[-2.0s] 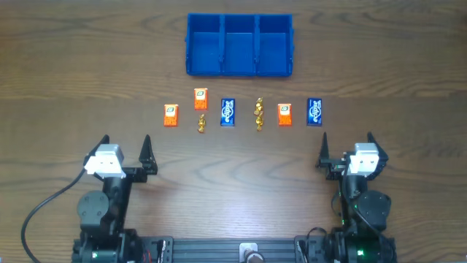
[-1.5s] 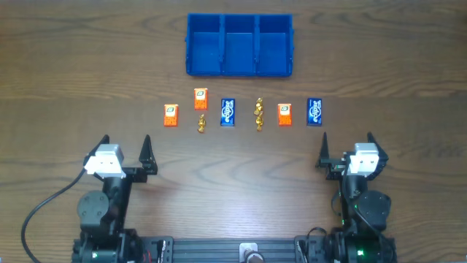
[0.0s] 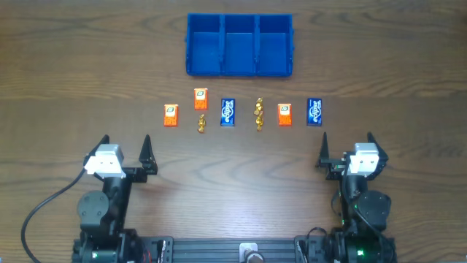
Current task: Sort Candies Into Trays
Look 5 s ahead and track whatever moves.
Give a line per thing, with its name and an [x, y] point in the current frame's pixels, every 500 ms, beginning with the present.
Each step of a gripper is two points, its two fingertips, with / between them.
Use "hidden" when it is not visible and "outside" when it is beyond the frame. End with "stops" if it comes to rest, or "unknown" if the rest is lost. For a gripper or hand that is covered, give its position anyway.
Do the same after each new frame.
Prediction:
orange Tic Tac box: [171, 115] [171, 115] [171, 115] [171, 115] [171, 115] [172, 110] [174, 98] [177, 85] [187, 58] [200, 33] [201, 46]
robot's left gripper: [114, 130]/[153, 134] [108, 131]/[148, 133] [116, 87]/[158, 91] [151, 76]/[187, 77] [159, 100]/[191, 100] [162, 111]/[192, 111] [167, 109]/[188, 109] [172, 110]/[182, 110] [191, 8]/[204, 7] [204, 29]/[215, 28] [190, 28]/[219, 27]

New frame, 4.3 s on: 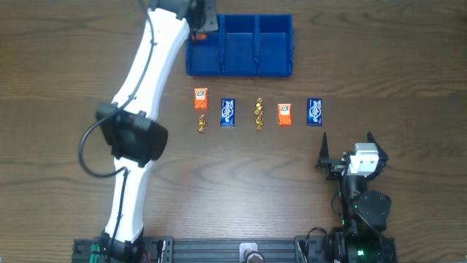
orange Tic Tac box: [199, 28] [201, 39] [201, 57] hidden hidden hidden hidden [201, 57] [201, 57] hidden [201, 57]
orange Tic Tac box: [201, 99] [201, 99] [201, 99] [201, 99] [201, 99] [201, 99] [201, 99] hidden hidden hidden [204, 51]
robot's left gripper: [200, 17]/[212, 16] [201, 28]/[214, 28] [190, 28]/[221, 28] [190, 70]/[221, 70] [191, 93]/[217, 92] [201, 96]/[212, 96] [205, 90]/[216, 90] outside [201, 28]/[212, 27] [191, 29]/[224, 28] [259, 53]/[294, 54]

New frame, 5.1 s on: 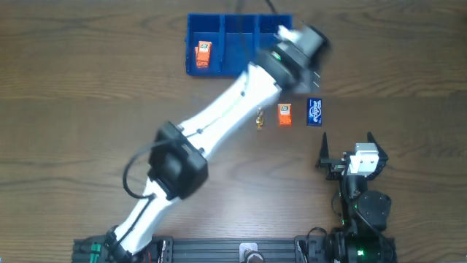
orange Tic Tac box: [285, 115] [285, 115] [285, 115] [284, 114] [284, 114] [268, 96] [206, 26] [200, 41] [203, 43] [209, 51] [215, 58]
robot's left gripper: [278, 71]/[314, 74] [281, 98]/[313, 100] [279, 102]/[307, 104] [279, 104]/[303, 106] [287, 106]/[297, 107] [283, 93]/[295, 94] [199, 7]/[212, 5] [201, 25]/[213, 25] [194, 23]/[220, 25] outside [114, 35]/[159, 39]

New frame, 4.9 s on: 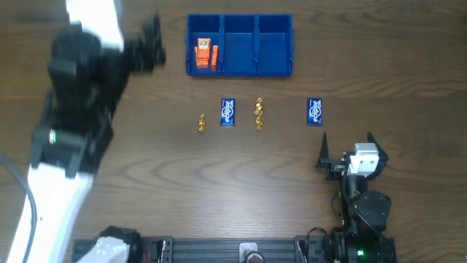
blue Eclipse gum pack: [314, 112] [314, 112] [314, 112] [314, 112] [314, 112] [314, 112] [314, 112] [314, 112] [314, 112] [314, 111] [314, 102]
robot's left gripper: [118, 8]/[164, 10] [95, 112]/[137, 113] [116, 130]/[154, 134] stops
robot's right gripper: [326, 134]/[367, 133] [326, 134]/[367, 133] [326, 134]/[367, 133] [326, 134]/[367, 133] [327, 133]/[369, 132] [332, 114]/[376, 113] [318, 83]/[355, 83] [296, 107]/[328, 108] [301, 109]/[327, 111] [308, 111]/[322, 112] [309, 106]/[319, 107]

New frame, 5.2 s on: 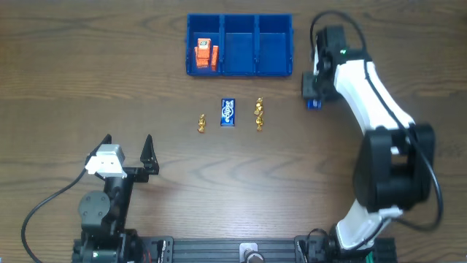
blue Eclipse gum pack: [314, 96] [274, 22] hidden hidden hidden hidden hidden [244, 57] hidden hidden hidden
robot's right gripper: [308, 87]/[319, 87] [260, 20]/[273, 20] [229, 35]/[240, 35] [234, 35]/[245, 35] [229, 34]/[251, 33] [231, 40]/[258, 38] [211, 92]/[239, 91] [215, 115]/[238, 115] [222, 115]/[231, 115] [229, 69]/[240, 70] [239, 29]/[250, 29]

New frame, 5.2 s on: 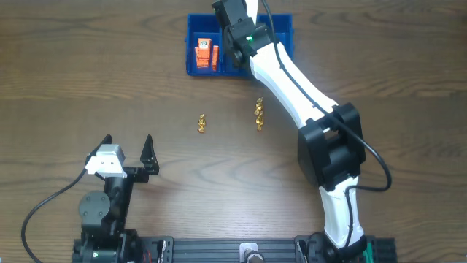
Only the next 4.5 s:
robot's right gripper: [240, 32]/[251, 32] [238, 39]/[249, 38] [226, 40]/[259, 39] [193, 86]/[228, 80] [186, 114]/[218, 111] [192, 122]/[218, 121] [194, 126]/[208, 125] [198, 124]/[207, 124] [202, 123]/[206, 123] [255, 27]/[260, 28]

